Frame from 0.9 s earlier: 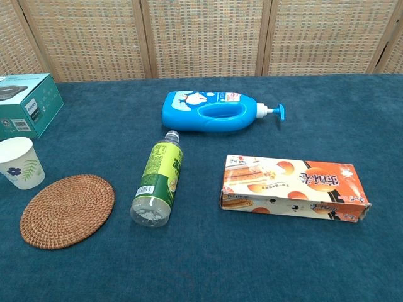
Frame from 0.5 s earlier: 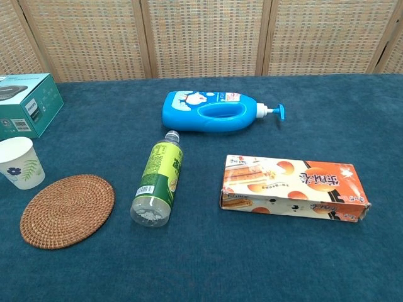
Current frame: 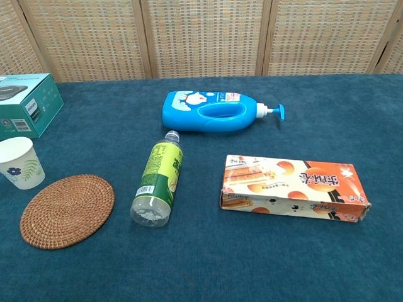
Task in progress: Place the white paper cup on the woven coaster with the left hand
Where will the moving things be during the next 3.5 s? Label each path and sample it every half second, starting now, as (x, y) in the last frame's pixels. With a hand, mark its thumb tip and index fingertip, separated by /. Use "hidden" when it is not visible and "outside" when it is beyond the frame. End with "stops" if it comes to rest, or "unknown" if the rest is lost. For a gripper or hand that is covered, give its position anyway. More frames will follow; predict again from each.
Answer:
white floral paper cup: (19, 163) (18, 163) (15, 163) (13, 137) (47, 181) (50, 186) (51, 189) (48, 189)
five-fingered robot hand: outside outside (19, 177)/(50, 133) (14, 152)/(45, 103) (47, 198)/(87, 148) (50, 203)/(95, 141) (52, 206)/(100, 137) outside

